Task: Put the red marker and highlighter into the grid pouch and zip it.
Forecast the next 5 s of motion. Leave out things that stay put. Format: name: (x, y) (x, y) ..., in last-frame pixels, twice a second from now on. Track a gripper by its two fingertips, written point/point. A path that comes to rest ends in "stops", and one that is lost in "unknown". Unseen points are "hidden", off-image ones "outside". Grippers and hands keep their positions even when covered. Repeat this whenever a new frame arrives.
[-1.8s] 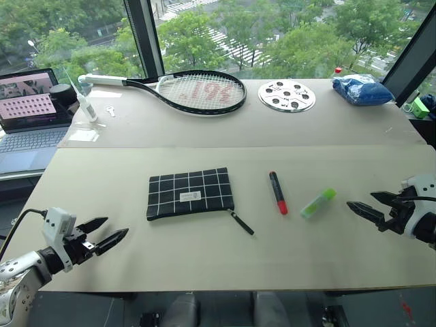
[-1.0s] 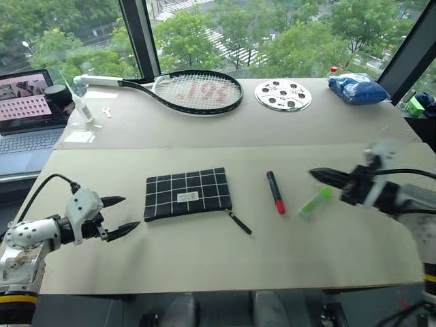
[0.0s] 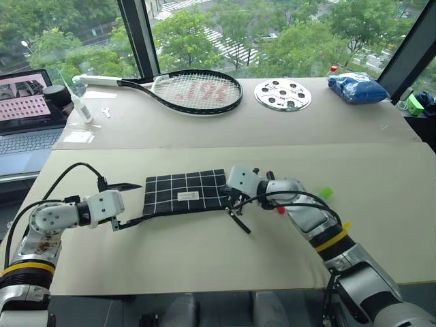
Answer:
black grid pouch: (187, 193) (188, 193) (190, 186) (190, 168) (193, 167) (194, 167) (194, 163) (193, 167) (196, 166) (200, 166) (209, 166)
left gripper: (142, 187)/(154, 215) (159, 197)/(160, 210) (167, 199)/(166, 204) (167, 187)/(167, 190) (170, 186)/(171, 189) (173, 186)/(173, 189) (172, 181)/(173, 185) (174, 183)/(174, 186) (174, 183)/(174, 186) (178, 182)/(178, 185) (186, 182)/(187, 186)
right gripper: (221, 189)/(219, 191) (221, 189)/(219, 191) (231, 168)/(224, 178) (268, 146)/(253, 162) (254, 153)/(237, 167) (234, 163)/(221, 172) (226, 169)/(223, 172) (207, 174)/(204, 178) (185, 185)/(182, 187) (194, 174)/(187, 185) (265, 183)/(251, 187)

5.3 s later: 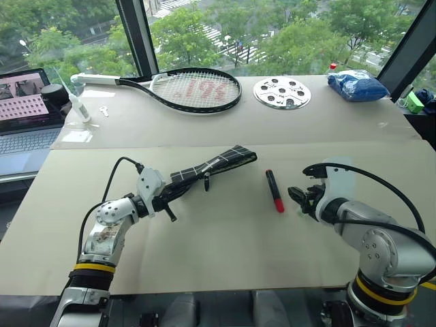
black grid pouch: (215, 166) (215, 166) (215, 166) (215, 168) (221, 170) (222, 171) (221, 174) (217, 176) (217, 175) (222, 174) (224, 174)
green highlighter: (317, 203) (317, 203) (317, 203) (334, 167) (270, 179) (263, 175) (252, 179) (237, 181) (230, 176) hidden hidden
left gripper: (191, 183)/(191, 186) (192, 182)/(193, 185) (192, 182)/(193, 185) (191, 185)/(192, 189) (196, 185)/(197, 189) (198, 188)/(199, 191) (199, 191)/(200, 195) (198, 192)/(199, 196) (198, 190)/(199, 194) (199, 189)/(200, 193) (200, 187)/(201, 190)
right gripper: (307, 189)/(289, 189) (316, 194)/(300, 195) (307, 202)/(300, 204) (334, 172)/(328, 176) (279, 174)/(278, 187) (272, 169)/(271, 182) (258, 171)/(257, 184) (236, 172)/(234, 187) (257, 163)/(247, 184) (299, 163)/(284, 185) (292, 179)/(281, 190)

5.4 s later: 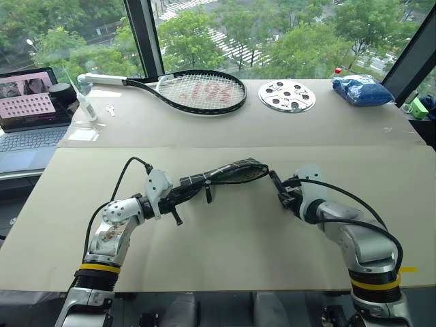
black marker with red cap: (281, 191) (300, 171) (281, 175) (262, 183) (236, 187) hidden hidden hidden hidden hidden hidden
right gripper: (286, 191)/(279, 194) (307, 172)/(301, 177) (291, 172)/(288, 182) (269, 178)/(267, 189) (238, 180)/(238, 191) (252, 183)/(249, 198) (266, 187)/(261, 206) (250, 197)/(245, 211) (227, 193)/(223, 201) (216, 191)/(213, 195) (256, 187)/(253, 192)

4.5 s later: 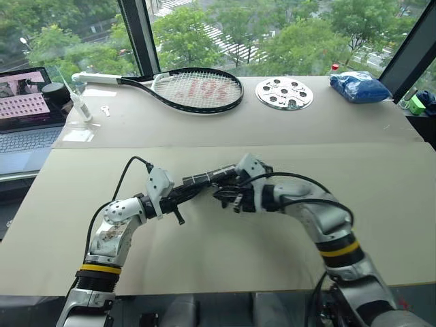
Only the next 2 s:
black grid pouch: (228, 176) (232, 177) (238, 182) (250, 193) (249, 194)
left gripper: (203, 184)/(204, 187) (205, 185)/(205, 188) (211, 189)/(211, 192) (220, 196)/(221, 202) (193, 176)/(204, 194)
right gripper: (216, 191)/(213, 195) (256, 187)/(253, 192) (316, 184)/(304, 193) (344, 191)/(331, 203) (345, 185)/(332, 196)

